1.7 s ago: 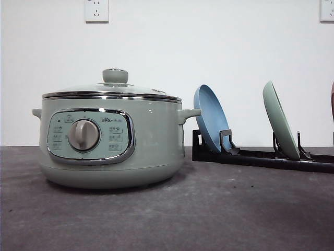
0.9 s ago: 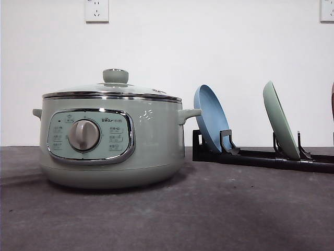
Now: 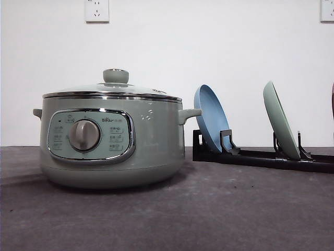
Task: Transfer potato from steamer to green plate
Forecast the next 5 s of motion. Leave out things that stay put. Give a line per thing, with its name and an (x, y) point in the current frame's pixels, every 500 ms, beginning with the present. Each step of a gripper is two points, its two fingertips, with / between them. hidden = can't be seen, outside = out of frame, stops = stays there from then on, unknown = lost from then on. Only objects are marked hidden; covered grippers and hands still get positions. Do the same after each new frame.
green plate: (281, 121) (281, 121) (281, 121) (281, 121) (281, 121) (281, 121) (281, 121) (281, 121) (278, 104) (275, 76) (289, 39)
right gripper: outside outside outside outside (248, 15)/(286, 48) (251, 38)/(285, 64) (254, 70)/(279, 86) (257, 82)/(274, 92) (260, 67)/(271, 72) (262, 39)/(269, 41) outside

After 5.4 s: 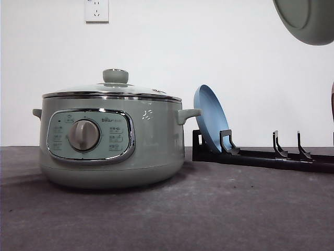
green plate: (308, 8) (329, 34) (328, 94) (310, 135) (286, 178) (279, 206) stops
right gripper: outside outside outside (292, 114)/(301, 111) (257, 186)/(264, 178) (246, 189)/(260, 184) (217, 50)/(253, 68) outside outside outside outside

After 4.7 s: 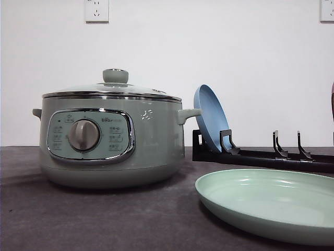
glass steamer lid: (112, 89) (112, 89) (112, 89) (112, 89) (112, 89) (112, 89) (101, 56) (71, 34) (33, 35) (2, 38) (2, 38)
left gripper: outside (75, 32)/(117, 10) (96, 65)/(136, 54) (100, 73)/(133, 66) (104, 80)/(130, 77) (106, 82)/(129, 82) (92, 44)/(118, 44) (61, 19)/(88, 20) (25, 20)/(52, 22) (0, 24)/(15, 26) (0, 24)/(15, 26)

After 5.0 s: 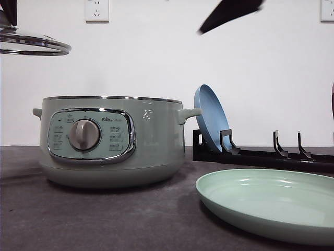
orange-brown potato: hidden hidden hidden hidden hidden (123, 104) (189, 85) (256, 66) (323, 47) (297, 148) (288, 185)
right gripper: (167, 0)/(200, 32) (116, 57)/(145, 72) (95, 96)/(122, 103) (97, 119)/(121, 123) (101, 116)/(122, 119) (104, 108)/(123, 108) (173, 87)/(193, 86) (242, 66)/(264, 64) (311, 44)/(333, 42) (269, 147)/(297, 142) (260, 184)/(290, 177)

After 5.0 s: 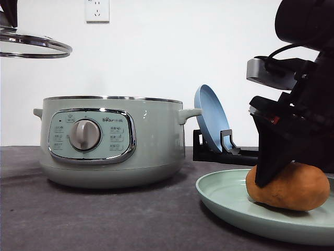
glass steamer lid: (3, 40) (4, 39) (5, 39) (20, 38) (69, 30) (95, 48) (104, 76) (112, 87) stops
left gripper: (0, 26)/(16, 27) (0, 25)/(17, 27) (0, 25)/(18, 27) (11, 23)/(37, 25) (58, 15)/(87, 16) (86, 34)/(114, 35) (98, 65)/(123, 65) (106, 81)/(130, 81) stops

